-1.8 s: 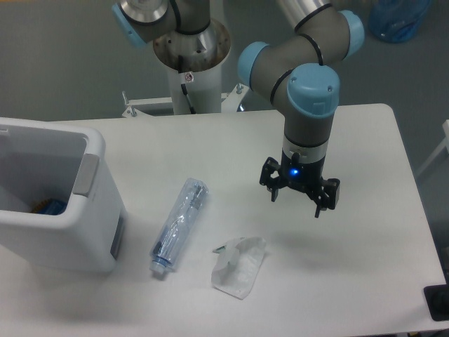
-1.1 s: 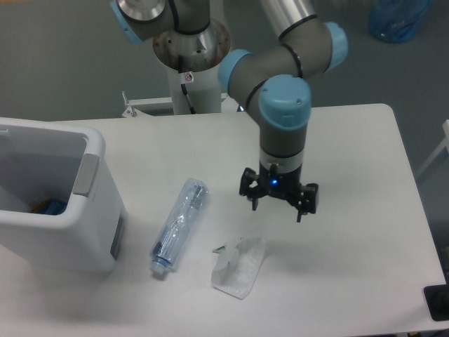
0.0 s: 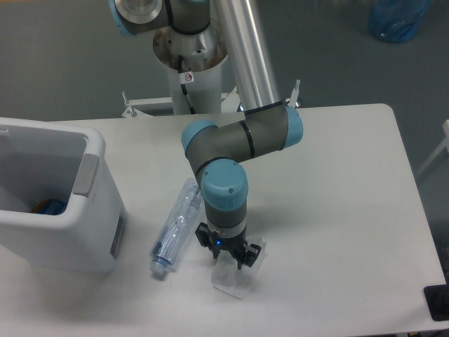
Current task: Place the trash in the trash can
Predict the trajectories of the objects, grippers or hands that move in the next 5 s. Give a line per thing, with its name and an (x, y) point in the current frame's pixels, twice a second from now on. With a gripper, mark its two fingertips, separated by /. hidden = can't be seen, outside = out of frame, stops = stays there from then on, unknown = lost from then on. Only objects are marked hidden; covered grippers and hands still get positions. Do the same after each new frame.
clear plastic bag: (239, 266) (233, 273) (224, 278) (179, 268) (125, 245) (70, 211) (50, 192) (52, 199) stops
gripper: (245, 267)/(219, 255) (230, 268)/(230, 268) (209, 272)/(209, 272) (179, 264)/(179, 264) (95, 228)/(95, 228) (49, 190)/(48, 189) (60, 176)/(10, 146) (84, 190)/(32, 161) (171, 238)/(123, 214) (202, 262)/(159, 246) (195, 272)/(156, 256)

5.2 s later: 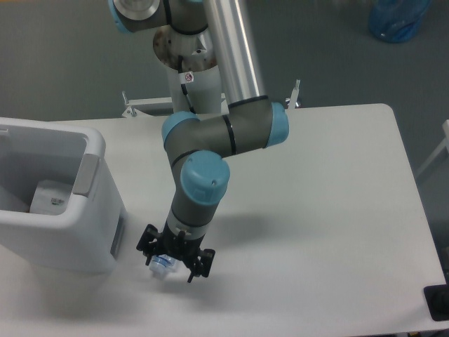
clear plastic bottle: (180, 225) (180, 225) (180, 225) (179, 228) (184, 242) (187, 245) (152, 213) (70, 185) (20, 176) (32, 176) hidden
gripper: (189, 279)/(151, 264) (187, 283)/(151, 268) (179, 274)/(154, 263) (167, 273)/(165, 272) (173, 294)/(173, 294) (184, 304)/(184, 304) (144, 242)/(142, 241) (62, 214)/(60, 213) outside outside (32, 210)/outside

